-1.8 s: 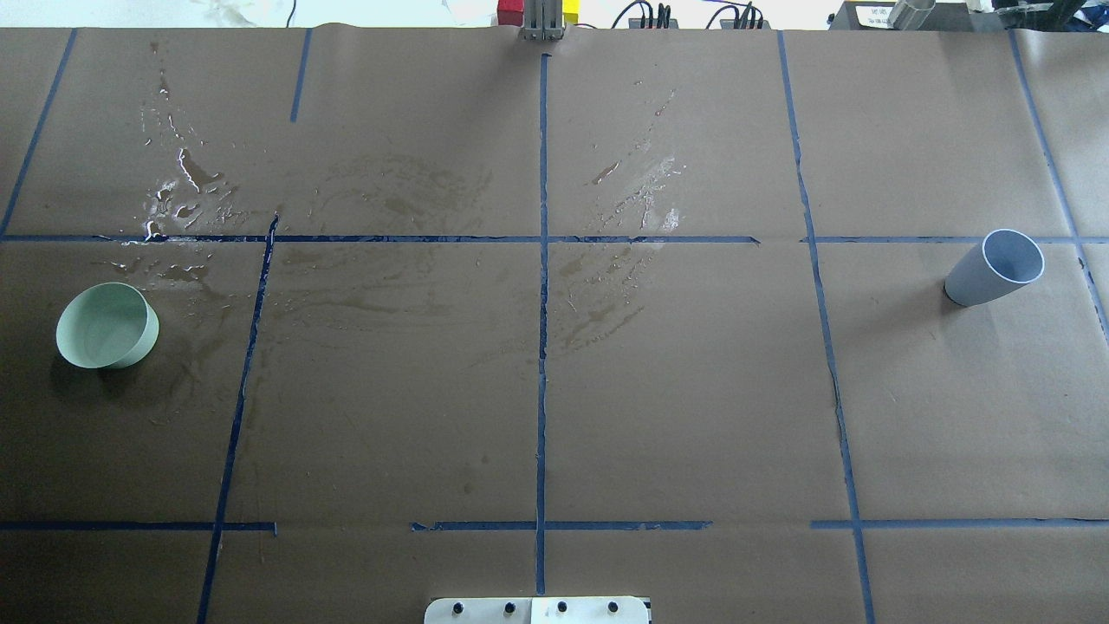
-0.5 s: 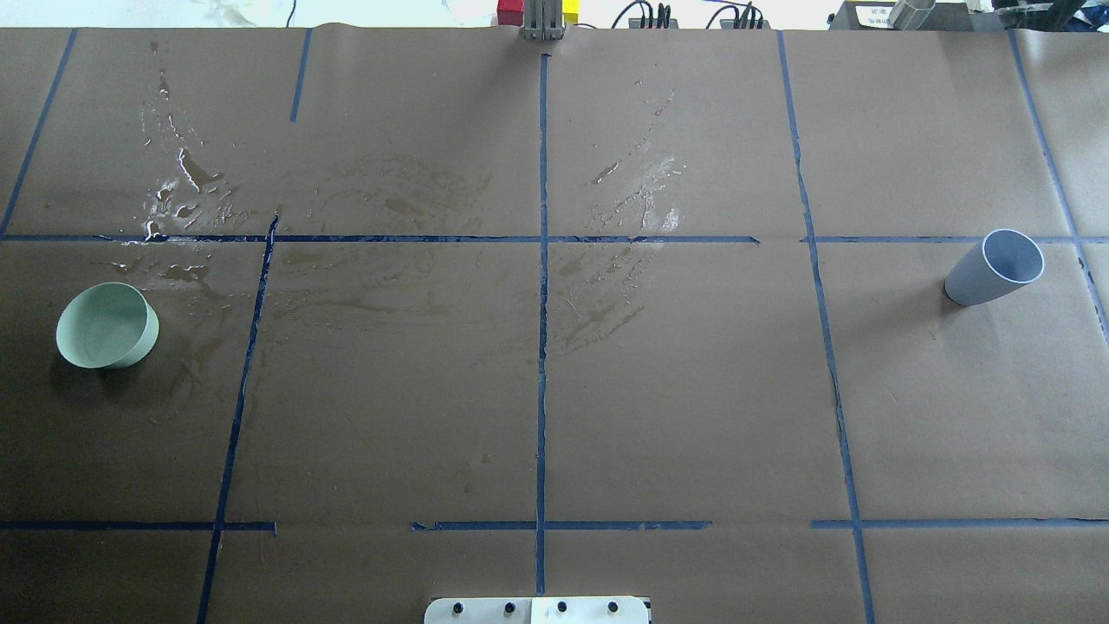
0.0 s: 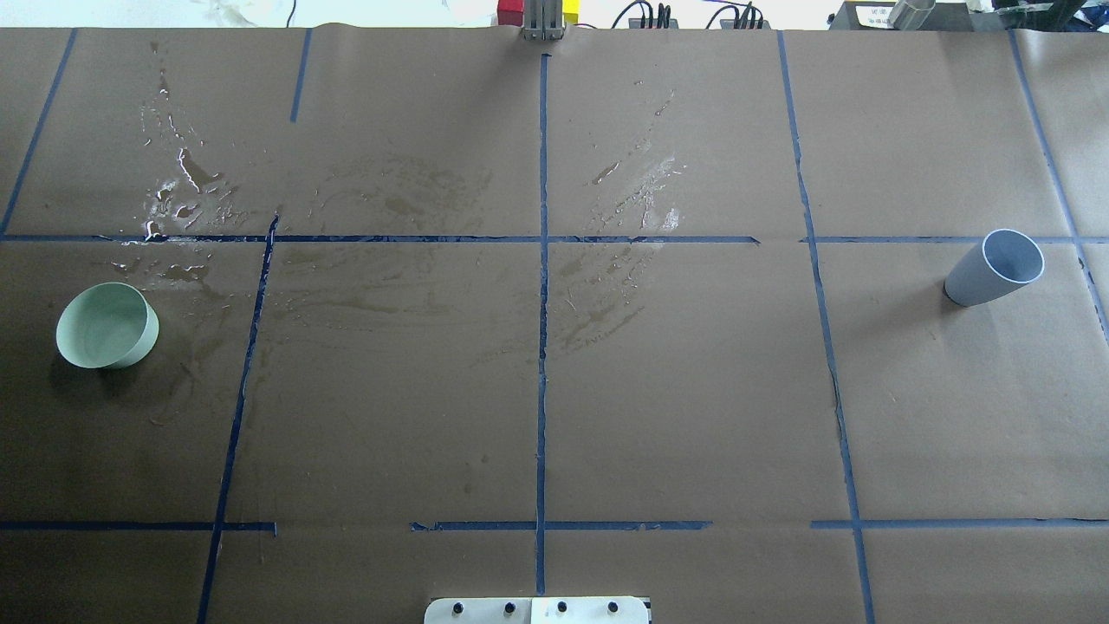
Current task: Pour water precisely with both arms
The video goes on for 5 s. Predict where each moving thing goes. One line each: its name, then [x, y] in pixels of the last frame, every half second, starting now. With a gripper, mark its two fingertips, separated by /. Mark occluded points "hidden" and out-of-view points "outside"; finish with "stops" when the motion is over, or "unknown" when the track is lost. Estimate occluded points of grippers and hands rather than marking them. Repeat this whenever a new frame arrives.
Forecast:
pale green bowl: [107, 326] [107, 326] [107, 326] [107, 326] [109, 326] [114, 324] [179, 283] [342, 271] [468, 275] [525, 284] [538, 286]
robot's left gripper: outside outside/[51, 300] [25, 332]/[86, 322] [47, 337]/[84, 330] [64, 336]/[75, 334] [71, 333]/[75, 332] [136, 293]/[138, 293] [300, 274]/[302, 273] [435, 292]/[436, 291] [496, 299]/[498, 298] [484, 305]/[515, 296]

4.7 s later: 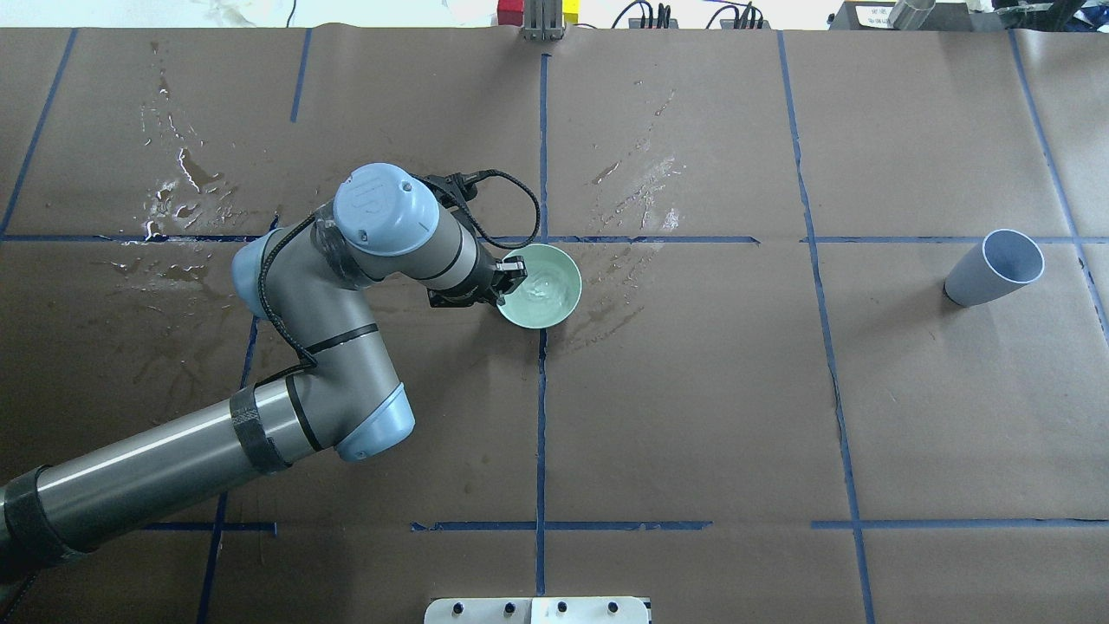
robot's left gripper: [496, 301]/[504, 299] [473, 306]/[519, 294] [418, 305]/[487, 297] [360, 302]/[431, 303] stops
robot's right gripper: outside outside outside outside [1019, 280]/[1078, 272] [989, 307]/[1051, 300] [983, 317]/[1047, 311] [970, 319]/[1033, 313] [958, 304]/[1021, 299] [952, 293]/[1015, 288] [953, 288]/[1017, 284]

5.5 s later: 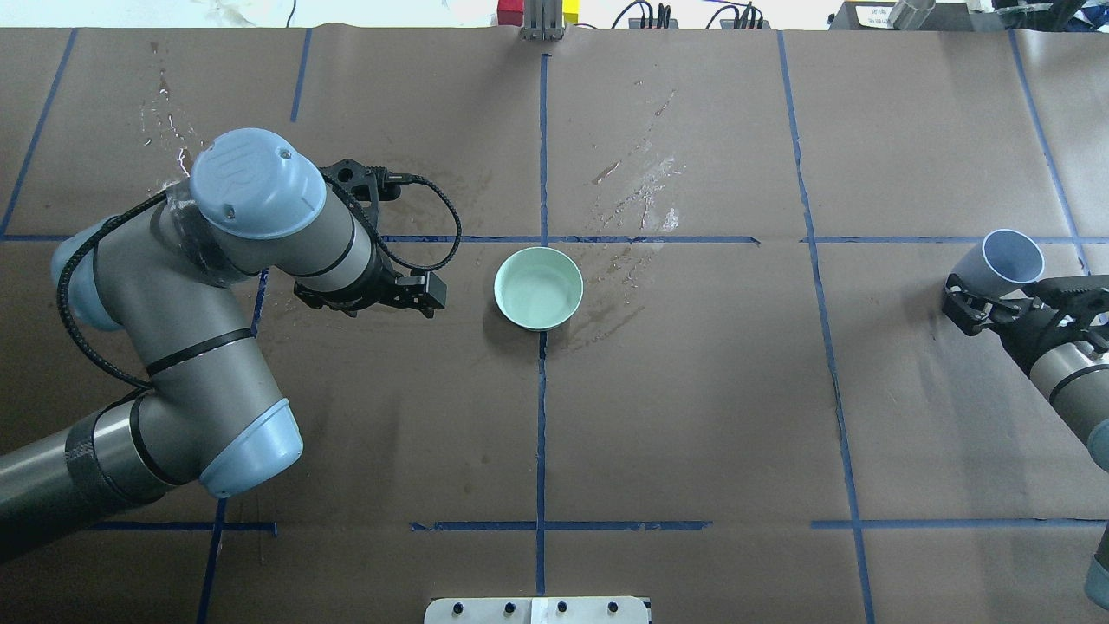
tall blue cup: [995, 267] [994, 263] [994, 257] [993, 252] [985, 242] [959, 221] [875, 198] [780, 195] [695, 205] [611, 214] [604, 220]
robot's right gripper: [951, 279]/[1015, 275] [960, 273]/[1025, 270] [954, 265]/[1018, 263] [954, 253]/[1007, 251] [944, 240]/[1000, 234] [892, 215]/[949, 201] [817, 201]/[872, 181] [733, 207]/[786, 180] [642, 227]/[692, 198] [599, 236]/[641, 203] [594, 243]/[626, 205]

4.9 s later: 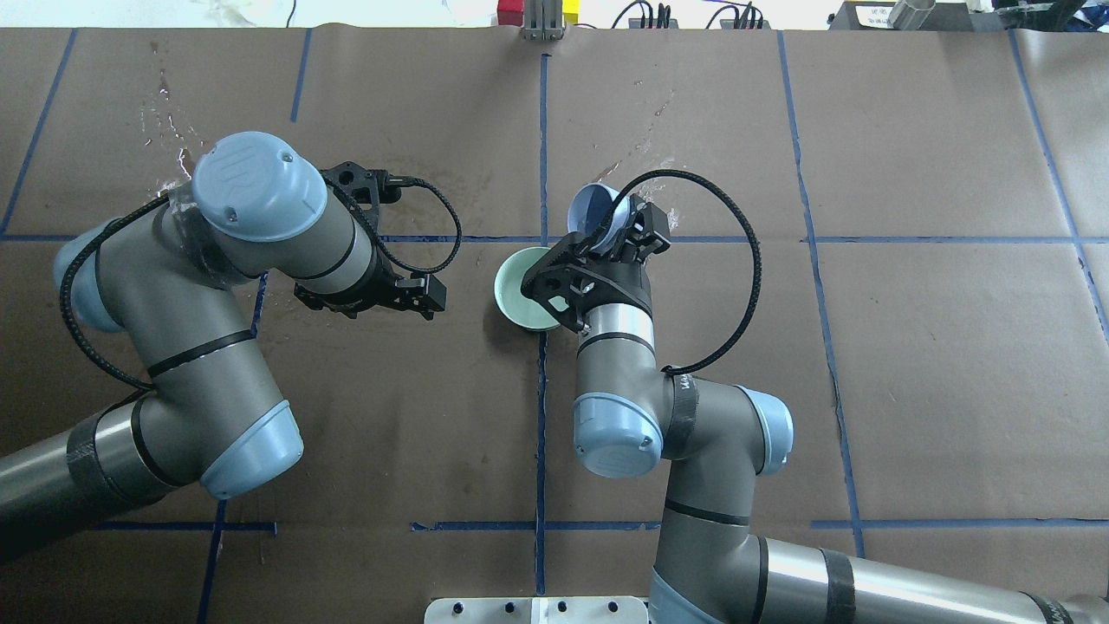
tall blue cup: [603, 217] [606, 229] [607, 229] [607, 229] [607, 229] [607, 229] [605, 229] [603, 229] [594, 222] [586, 206] [613, 182]
robot's right gripper: [595, 241]/[629, 204] [593, 245]/[617, 206] [595, 246]/[613, 206] [595, 246]/[612, 206] [595, 246]/[612, 206] [595, 246]/[612, 206] [595, 246]/[612, 206] [591, 245]/[610, 205] [580, 241]/[608, 201] [572, 228]/[616, 192] [587, 205]/[645, 182]

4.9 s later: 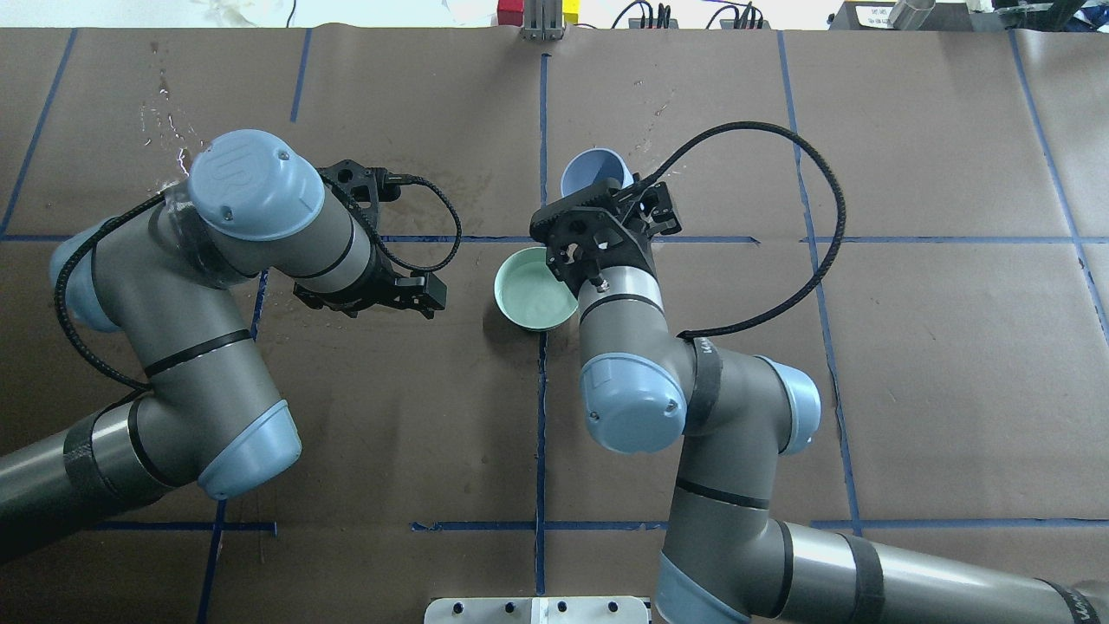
tall blue cup: [596, 185] [661, 172] [826, 184] [925, 218] [970, 244] [993, 256] [1004, 259] [1015, 263] stops
robot's right gripper: [580, 210]/[636, 184] [645, 190]/[706, 178] [791, 199]/[853, 191] [885, 226]/[944, 221] [934, 250]/[988, 247] [968, 257]/[1023, 254] [978, 262]/[1032, 259] [976, 262]/[1030, 260] [974, 262]/[1027, 260] [976, 264]/[1029, 262] [981, 269]/[1034, 266]

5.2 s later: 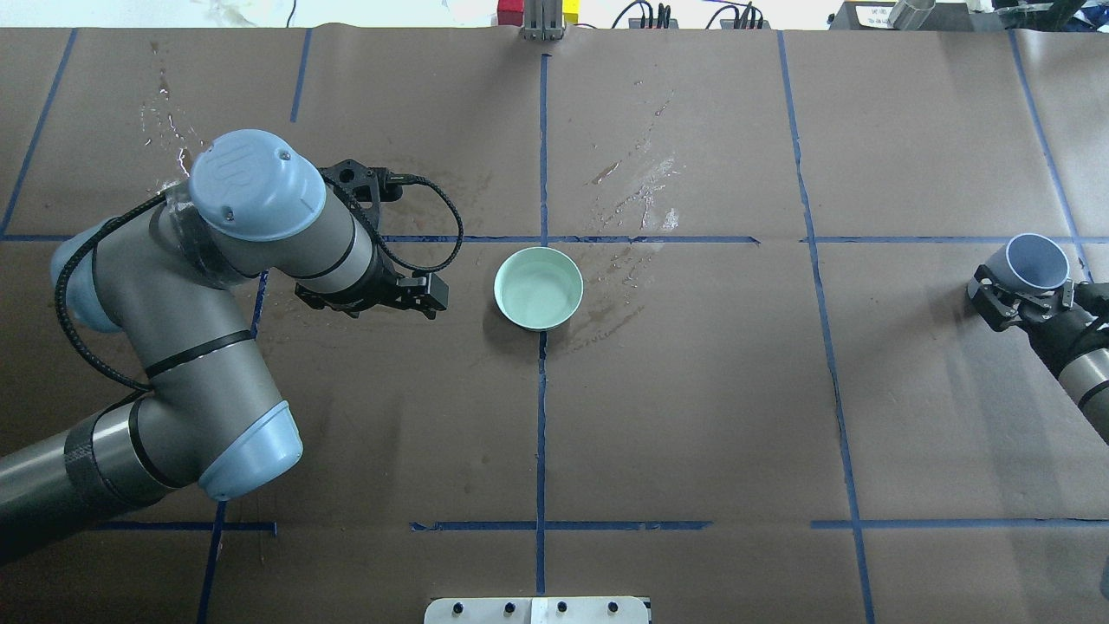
robot's right gripper: [979, 270]/[1037, 267] [978, 271]/[1040, 268] [982, 273]/[1043, 270] [1003, 293]/[1063, 288] [1052, 324]/outside [1095, 360]/outside outside outside outside outside outside

